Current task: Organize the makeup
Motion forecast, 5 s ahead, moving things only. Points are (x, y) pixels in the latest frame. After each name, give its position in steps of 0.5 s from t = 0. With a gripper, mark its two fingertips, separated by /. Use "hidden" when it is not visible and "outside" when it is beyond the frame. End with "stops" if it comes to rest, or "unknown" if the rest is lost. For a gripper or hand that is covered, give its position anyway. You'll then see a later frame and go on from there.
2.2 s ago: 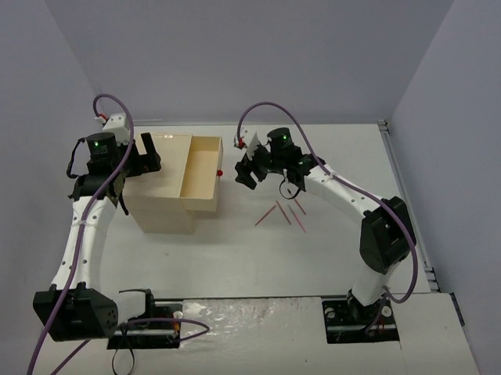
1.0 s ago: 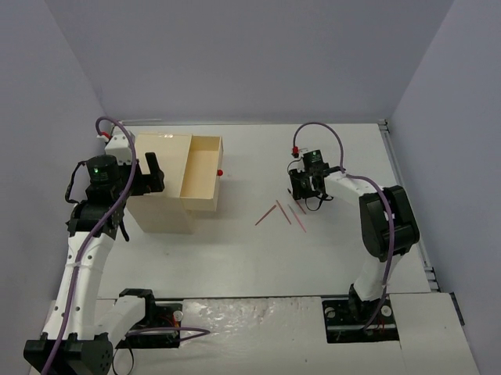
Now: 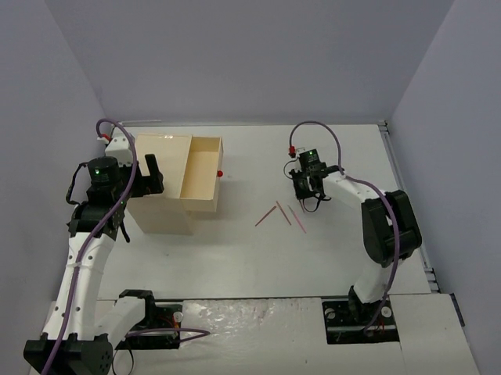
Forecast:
pink makeup brush with black tip: (300, 198) (233, 154) hidden hidden hidden hidden hidden hidden hidden hidden hidden
light pink makeup brush: (297, 218) (297, 218) (297, 218) (297, 218) (297, 218) (297, 218) (293, 206) (261, 167) (207, 159) (204, 171) (210, 172)
robot's right gripper: (298, 196)/(298, 196) (233, 142)/(233, 142) (197, 156)/(209, 154) (268, 162)/(287, 159) (297, 209)/(306, 206) (295, 215)/(299, 213) (296, 212)/(296, 212) (259, 150)/(259, 150) (205, 148)/(205, 148) (220, 150)/(235, 147) (279, 195)/(292, 191)

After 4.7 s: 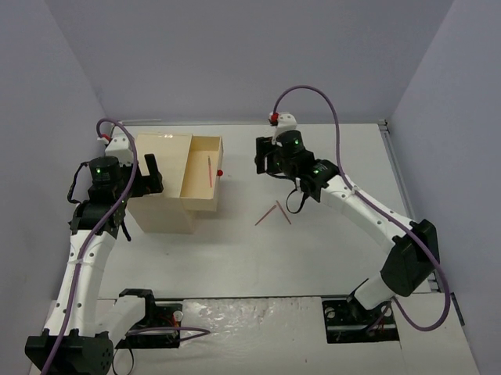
dark pink makeup stick: (283, 213) (283, 213) (284, 212) (289, 204) (252, 161) (208, 155) hidden hidden hidden hidden hidden
robot's right gripper: (257, 161)/(273, 158) (280, 209)/(290, 205) (281, 211)/(286, 209) (291, 204)/(291, 204) (261, 157)/(261, 157) (207, 146)/(207, 146) (202, 148)/(214, 147) (257, 187)/(275, 186) (264, 204)/(275, 205) (268, 211)/(275, 211) (272, 209)/(272, 209)

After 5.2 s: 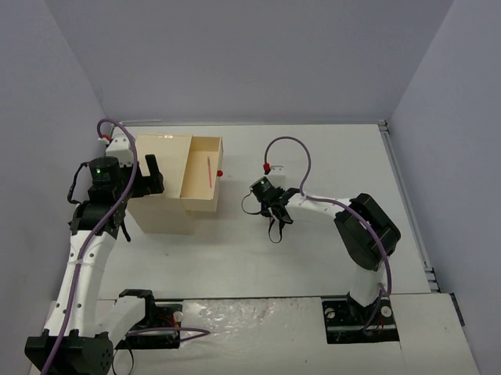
light pink makeup brush: (210, 172) (210, 172) (210, 172) (210, 172) (210, 172) (210, 172) (205, 172) (200, 171) (197, 170) hidden hidden
dark pink makeup stick: hidden (238, 144) (207, 165) (211, 169) (212, 171) (211, 171) (208, 170) (202, 170) (199, 169) hidden hidden
cream drawer with red knob: (201, 173) (201, 173) (201, 173) (201, 173) (201, 173) (201, 173) (196, 173) (191, 171) (188, 171) (177, 170) (168, 169)
robot's left gripper: (132, 177)/(162, 175) (132, 177)/(162, 175) (132, 177)/(162, 175) (133, 174)/(162, 171) (128, 152)/(157, 148) (135, 155)/(162, 152) (141, 151)/(166, 148) (131, 154)/(158, 149) (115, 154)/(142, 147) (129, 153)/(154, 146) (136, 152)/(160, 144)
robot's right gripper: (272, 209)/(272, 209) (237, 135)/(237, 135) (203, 144)/(206, 145) (211, 148)/(224, 145) (242, 169)/(257, 152) (227, 186)/(233, 164) (211, 181)/(215, 158) (205, 181)/(209, 159) (204, 181)/(208, 159) (196, 179)/(199, 157) (181, 182)/(186, 160)

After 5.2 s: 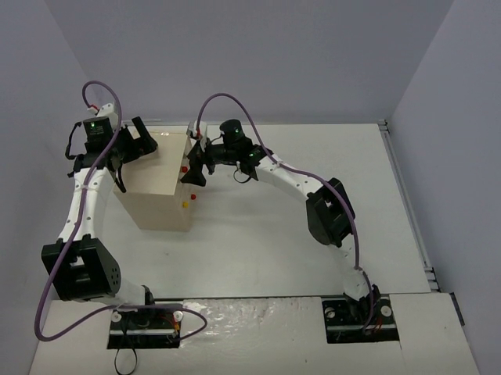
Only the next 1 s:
robot's left gripper: (135, 152)/(159, 143) (110, 130)/(140, 122) (79, 170)/(117, 163)
robot's right gripper: (181, 181)/(187, 160) (242, 136)/(265, 117) (345, 146)/(383, 147)

